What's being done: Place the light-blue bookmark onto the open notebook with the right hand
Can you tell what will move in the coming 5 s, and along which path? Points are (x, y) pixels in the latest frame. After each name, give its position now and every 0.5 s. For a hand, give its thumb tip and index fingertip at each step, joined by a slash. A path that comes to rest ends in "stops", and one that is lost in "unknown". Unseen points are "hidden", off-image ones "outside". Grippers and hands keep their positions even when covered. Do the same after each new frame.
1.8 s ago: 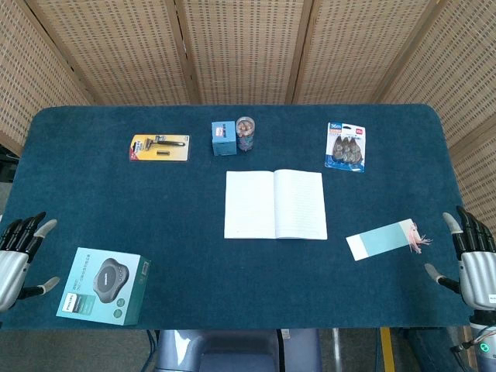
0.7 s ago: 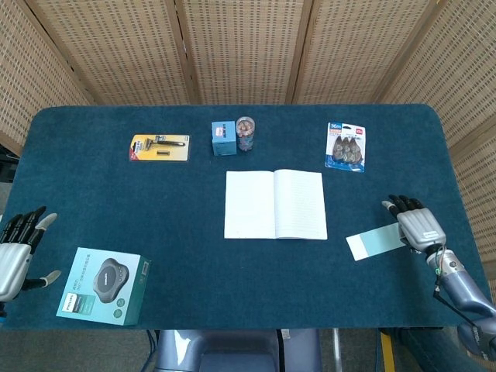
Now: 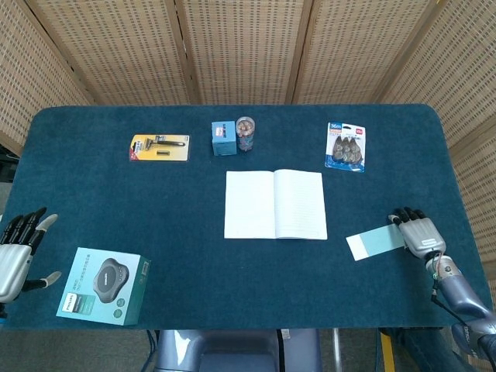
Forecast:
light-blue bookmark with pink tassel: (384, 239) (385, 241) (386, 243) (386, 243) (386, 243) (385, 247) (385, 251) stops
right robot hand: (407, 243)/(389, 217) (415, 247)/(401, 222) (423, 255)/(416, 236) (420, 247)/(410, 222) (418, 249)/(406, 225) (418, 258)/(405, 233) (419, 265)/(407, 230) (400, 269)/(390, 232) (386, 265)/(378, 234) (379, 265)/(372, 235) (381, 266)/(374, 236)

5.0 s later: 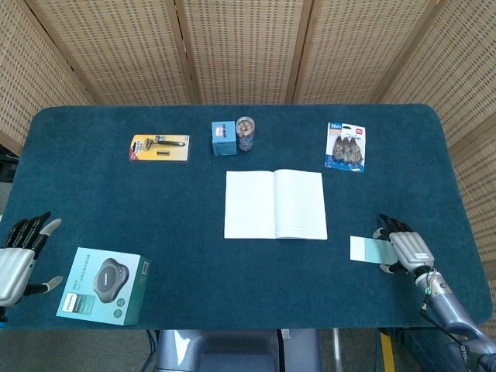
light-blue bookmark with pink tassel: (385, 252) (386, 252) (386, 252) (386, 253) (389, 248) (377, 219) (332, 190) (287, 186) (276, 190) (274, 193) (270, 201)
left robot hand: (62, 277)/(60, 220) (61, 277)/(60, 220) (62, 277)/(61, 220) (62, 277)/(61, 220) (62, 277)/(61, 220) (62, 272)/(60, 215) (57, 265)/(52, 208) (54, 260)/(47, 204) stops
right robot hand: (381, 266)/(374, 236) (383, 267)/(377, 237) (385, 267)/(380, 237) (387, 268)/(381, 239) (389, 262)/(383, 234) (378, 234)/(368, 205) (332, 201)/(315, 178) (286, 199)/(265, 180) (273, 206)/(252, 191) (271, 209)/(250, 198) (267, 209)/(239, 190)

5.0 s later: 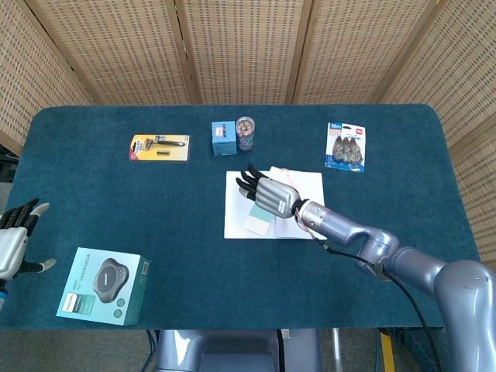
light-blue bookmark with pink tassel: (270, 201) (270, 201) (270, 201) (270, 201) (266, 203) (257, 205) (254, 205) (254, 205) (256, 205) (261, 205) (265, 205)
left robot hand: (55, 260)/(49, 204) (57, 262)/(51, 205) (59, 262)/(54, 206) (59, 263)/(55, 206) (59, 262)/(54, 206) (59, 262)/(54, 205) (59, 262)/(55, 206) (61, 263)/(57, 207) (62, 263)/(59, 207) (64, 264)/(62, 208) (65, 264)/(64, 208)
right robot hand: (267, 209)/(239, 190) (272, 207)/(240, 182) (276, 209)/(252, 188) (281, 210)/(264, 192) (280, 211)/(267, 195) (272, 213)/(257, 198) (265, 215)/(249, 200) (260, 229)/(244, 216) (261, 239)/(247, 228) (270, 239)/(257, 230) (276, 239)/(263, 229)

